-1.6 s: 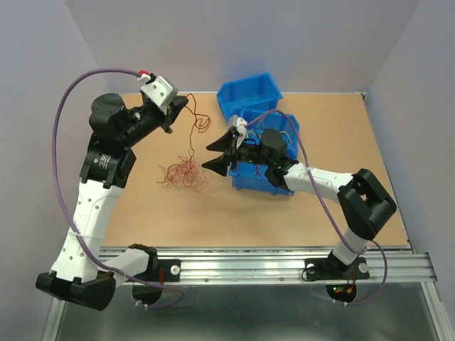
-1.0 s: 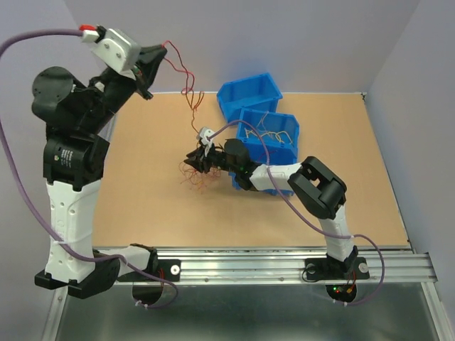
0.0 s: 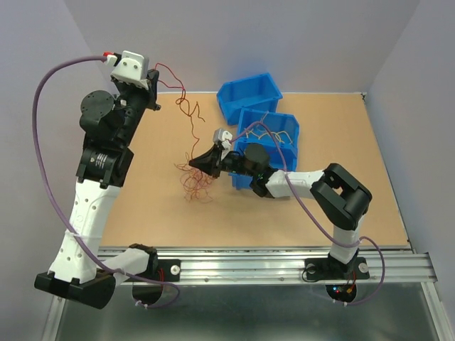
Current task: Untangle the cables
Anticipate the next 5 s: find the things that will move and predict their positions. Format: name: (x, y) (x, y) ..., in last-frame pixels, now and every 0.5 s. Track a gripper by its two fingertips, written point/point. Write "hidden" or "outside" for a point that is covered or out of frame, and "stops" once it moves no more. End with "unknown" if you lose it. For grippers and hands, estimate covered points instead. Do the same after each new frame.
thick red cable: (183, 103) (194, 125) (199, 140) (197, 142) (198, 144) (200, 146) (200, 147) (199, 149) (199, 153) (199, 148) (215, 133)
thin orange-red cable: (196, 182) (200, 183) (202, 186) (200, 194) stops
tangle of thin orange-red cables: (196, 183) (200, 184) (202, 188) (198, 197) stops
robot's left gripper: (157, 70)/(157, 70) (178, 103)/(178, 103) (181, 118)/(181, 118) (186, 123)/(186, 123) (192, 132)/(192, 132) (191, 134)/(191, 134) (193, 138)/(193, 138) (195, 138)/(195, 138) (195, 140)/(195, 140) (173, 125)/(190, 136) (169, 123)/(190, 137)
robot's right gripper: (188, 163)/(189, 163) (192, 151)/(192, 151) (190, 128)/(190, 128) (190, 136)/(190, 136) (191, 139)/(191, 139) (195, 145)/(196, 144) (193, 145)/(195, 142) (192, 148)/(195, 142) (192, 149)/(192, 149) (196, 140)/(196, 140) (218, 121)/(218, 121)

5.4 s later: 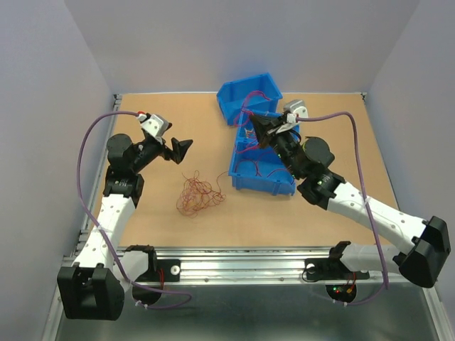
thick red cable: (250, 119) (263, 142) (260, 164) (261, 165) stops
robot's left gripper: (172, 124)/(192, 139) (174, 125)/(193, 141) (176, 126)/(194, 143) (177, 128)/(195, 145) (178, 129)/(195, 146) (178, 129)/(195, 146) (186, 145)/(200, 162) (190, 151)/(204, 169) (193, 153)/(206, 171) (193, 156)/(206, 174) (193, 171)/(201, 186)
robot's right gripper: (250, 114)/(250, 114) (268, 133)/(268, 133) (259, 159)/(259, 159) (255, 164)/(255, 164) (256, 168)/(257, 168) (255, 148)/(268, 143) (250, 164)/(263, 157) (249, 165)/(249, 165) (250, 162)/(250, 162) (246, 163)/(251, 161) (255, 150)/(268, 145)

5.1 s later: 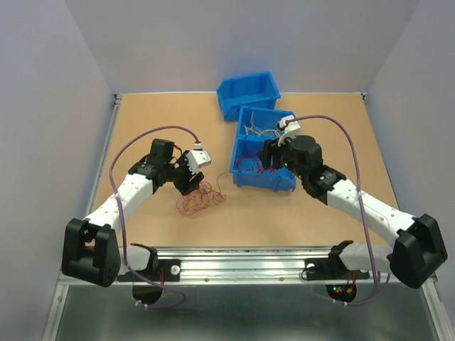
thin orange-red cable: (200, 194) (199, 193) (191, 168) (183, 135) (160, 109) (174, 137) (184, 142) (187, 142) (196, 126) (200, 120) (200, 107)
tangle of thin orange-red cables: (198, 197) (198, 197) (191, 174) (183, 158) (173, 158) (175, 173) (178, 175) (180, 174) (192, 173) (220, 189) (218, 191)
robot's left gripper: (193, 174)/(199, 188) (194, 180)/(194, 180) (190, 153)/(190, 153) (170, 94)/(170, 94) (112, 30)/(112, 30) (155, 92)/(155, 92) (176, 100)/(176, 100) (179, 105)/(179, 105) (162, 91)/(186, 103) (163, 118)/(185, 131) (147, 134)/(168, 141)
robot's right gripper: (257, 152)/(271, 147) (246, 161)/(259, 153) (196, 186)/(203, 170) (182, 176)/(182, 176) (180, 184)/(182, 178) (191, 184)/(197, 170) (192, 166)/(204, 146) (185, 132)/(186, 130) (196, 115)/(196, 115) (200, 92)/(200, 92) (198, 71)/(198, 71)

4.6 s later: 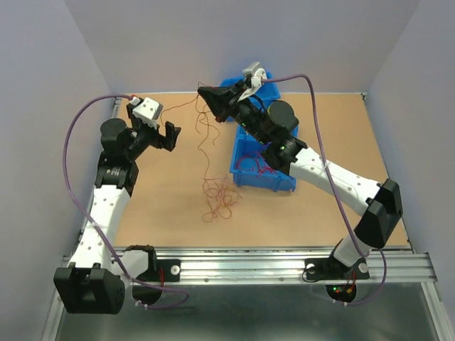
thin orange-red cable: (198, 119) (201, 102) (199, 91) (195, 89) (220, 87) (281, 81) (283, 127) (279, 153) (277, 159) (276, 162) (277, 166)
tangle of thin orange-red cables: (220, 196) (217, 190) (216, 186) (215, 186) (209, 181) (198, 169) stops
robot's left gripper: (157, 116)/(180, 127) (147, 134)/(167, 142) (174, 139)/(185, 158) (208, 131)/(220, 148) (209, 136)/(209, 136) (173, 136)/(173, 136) (175, 133)/(175, 133) (177, 135)/(177, 135) (178, 134)/(178, 134) (178, 134)/(178, 134) (182, 134)/(182, 134)
robot's right gripper: (199, 87)/(199, 87) (199, 66)/(199, 66) (197, 52)/(197, 52) (193, 54)/(193, 54) (196, 51)/(196, 51) (285, 52)/(285, 52) (279, 115)/(279, 115) (272, 136)/(272, 136) (262, 143)/(262, 143) (257, 146)/(257, 146) (257, 165)/(258, 165)

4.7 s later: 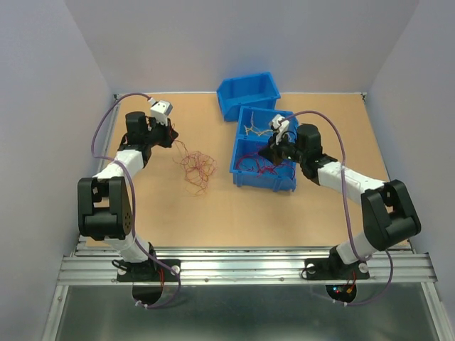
tangle of thin orange-red cables: (197, 166) (197, 166) (196, 166) (195, 170) (190, 171) (183, 172) (176, 174) (178, 173) (181, 171) (179, 170) (182, 176)
robot's left gripper: (178, 134)/(178, 134) (182, 134)/(182, 134) (184, 133)/(184, 133) (187, 133)/(187, 133) (178, 111)/(178, 111) (122, 41)/(122, 41) (145, 72)/(145, 72) (149, 79)/(149, 79) stops
robot's right gripper: (257, 153)/(257, 153) (256, 165)/(258, 163) (242, 150)/(257, 135) (196, 161)/(204, 145) (187, 164)/(188, 162) (192, 187)/(192, 187) (193, 185)/(193, 185) (195, 184)/(195, 183) (193, 185)/(193, 185) (192, 191)/(194, 181) (187, 195)/(187, 194)

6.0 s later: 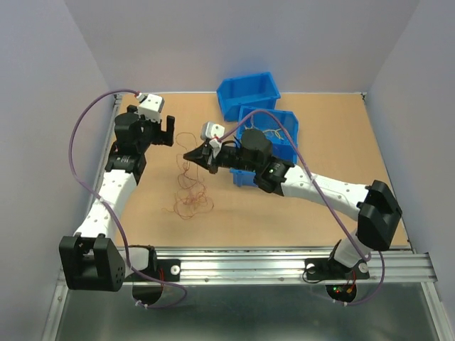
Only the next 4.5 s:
tangle of thin orange-red cables: (191, 190) (199, 171) (204, 161) (199, 157) (204, 142) (224, 162) (231, 166) (220, 163) (208, 155) (191, 144)
robot's left gripper: (149, 120)/(173, 127) (144, 128)/(166, 134) (163, 130)/(180, 149) (198, 136)/(205, 148) (197, 136)/(202, 139) (171, 135)/(177, 137) (197, 142)/(205, 157) (220, 156)/(224, 173) (204, 144)/(204, 144) (169, 136)/(169, 136)
robot's right gripper: (182, 157)/(182, 157) (185, 32)/(185, 32) (167, 59)/(167, 59) (162, 64)/(162, 64) outside outside outside outside (231, 1)/(231, 1) outside

